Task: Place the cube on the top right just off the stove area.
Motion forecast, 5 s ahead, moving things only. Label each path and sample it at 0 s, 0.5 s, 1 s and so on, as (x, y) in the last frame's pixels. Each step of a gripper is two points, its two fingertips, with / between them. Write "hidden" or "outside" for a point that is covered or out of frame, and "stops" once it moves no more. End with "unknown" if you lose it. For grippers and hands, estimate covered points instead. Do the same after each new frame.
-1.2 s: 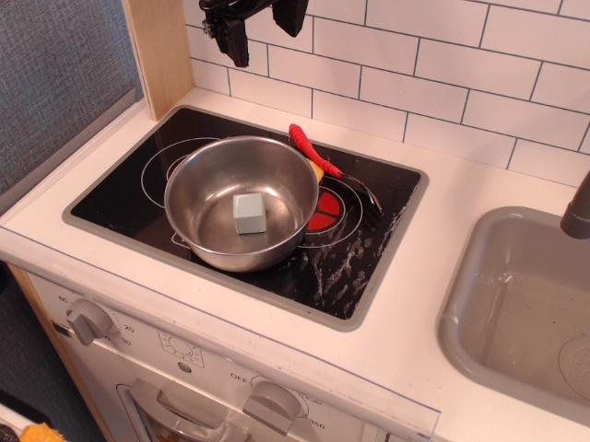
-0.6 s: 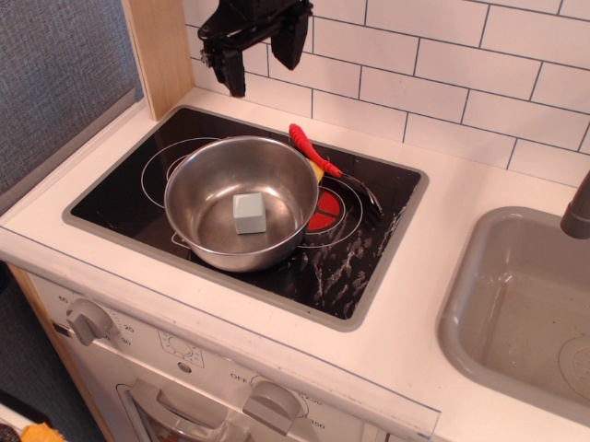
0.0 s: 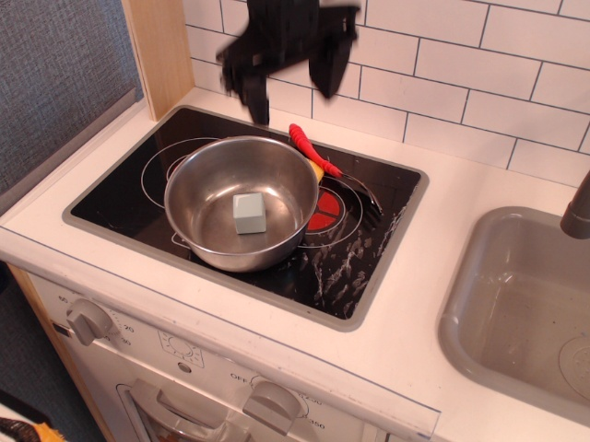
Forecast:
pale blue cube: (249, 214) (249, 214) (249, 214) (249, 215) (248, 215) (260, 188) (327, 139) (402, 147) (454, 177) (457, 179) (460, 182)
black robot gripper: (263, 124)/(327, 98) (235, 205)/(305, 195) (220, 229)/(289, 222) (216, 238)/(274, 232) (227, 237)/(271, 231) (240, 205)/(283, 199) (305, 156)/(348, 150) (380, 163)/(423, 159) (432, 189)/(474, 188) (429, 195)/(480, 192) (425, 200)/(485, 197)

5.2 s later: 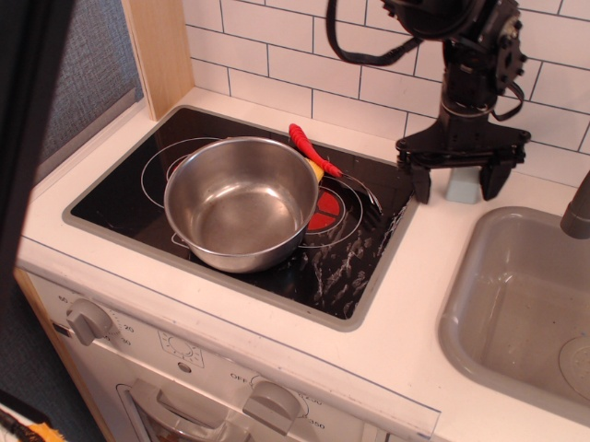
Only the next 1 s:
black robot gripper: (423, 203)/(488, 199) (418, 154)/(489, 145) (410, 123)/(487, 110)

